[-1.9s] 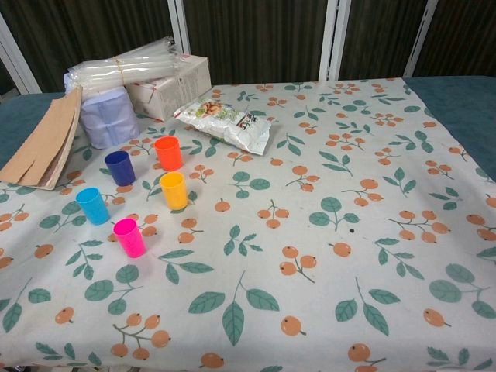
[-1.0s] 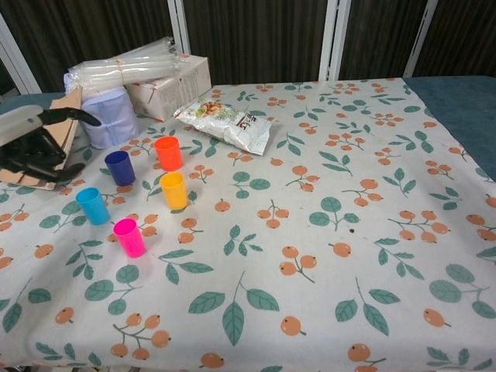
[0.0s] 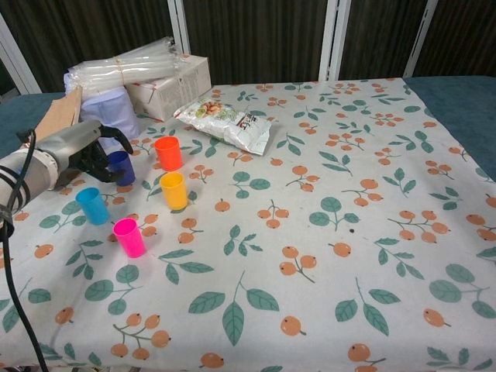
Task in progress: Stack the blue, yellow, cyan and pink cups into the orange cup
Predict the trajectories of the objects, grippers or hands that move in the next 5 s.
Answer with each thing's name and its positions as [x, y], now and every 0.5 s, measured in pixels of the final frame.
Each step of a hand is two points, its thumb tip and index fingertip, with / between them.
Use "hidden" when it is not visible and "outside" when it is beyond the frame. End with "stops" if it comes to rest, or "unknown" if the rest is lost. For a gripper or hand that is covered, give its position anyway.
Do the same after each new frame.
dark blue cup: [120, 168] [121, 159] [139, 125] [162, 123] [162, 134] [167, 149] stops
yellow cup: [174, 191] [174, 191] [174, 191] [174, 191] [174, 191] [174, 191] [174, 191] [174, 191] [174, 190] [173, 151] [163, 127]
robot hand: [124, 173]/[132, 153] [125, 162]/[131, 145] [143, 127]/[148, 112] [166, 125]/[170, 111] [165, 135]/[169, 121] [170, 142]/[176, 98] [171, 166]/[186, 121] [171, 187]/[185, 154] [172, 198]/[183, 175] [172, 157]/[180, 136] [163, 131]/[168, 111]

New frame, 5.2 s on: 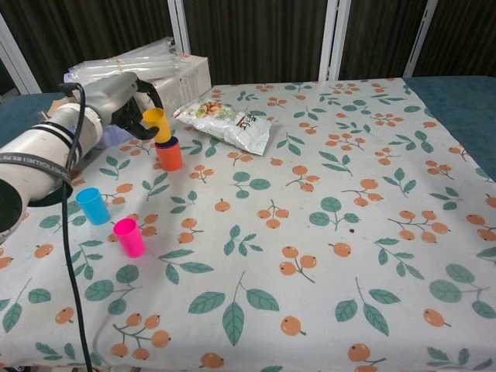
yellow cup: [157, 125] [164, 141] [168, 151] stops
cyan cup: [92, 206] [92, 206] [92, 206] [92, 206] [92, 206] [92, 205] [93, 201] [130, 145] [156, 119] [162, 128] [167, 146]
robot hand: [158, 129]/[162, 110] [163, 140]/[168, 109] [157, 150]/[166, 98] [107, 197]/[126, 155] [96, 211]/[111, 185] [91, 210]/[103, 190] [93, 206]/[103, 187] [132, 149]/[139, 131] [159, 123]/[163, 106] [164, 132]/[168, 115] [170, 140]/[176, 96]

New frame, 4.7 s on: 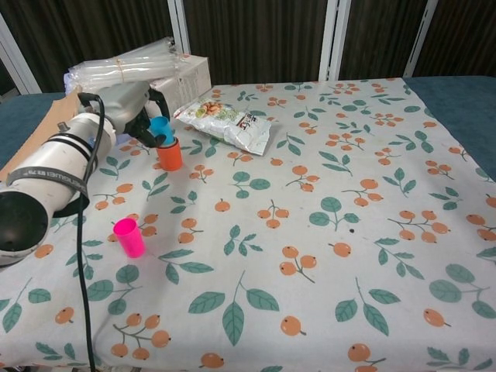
cyan cup: [163, 133] [168, 150] stops
pink cup: [129, 238] [129, 238] [129, 238] [129, 238] [129, 238] [128, 236] [130, 219] [150, 141] [173, 117] [168, 124] [167, 138]
robot hand: [165, 137]/[169, 121] [161, 154]/[172, 99] [108, 221]/[138, 155] [116, 249]/[142, 201] [123, 250]/[141, 220] [125, 246]/[139, 223] [130, 228]/[141, 208] [152, 149]/[159, 130] [175, 123]/[180, 106] [171, 129]/[175, 113] [167, 136]/[172, 102]

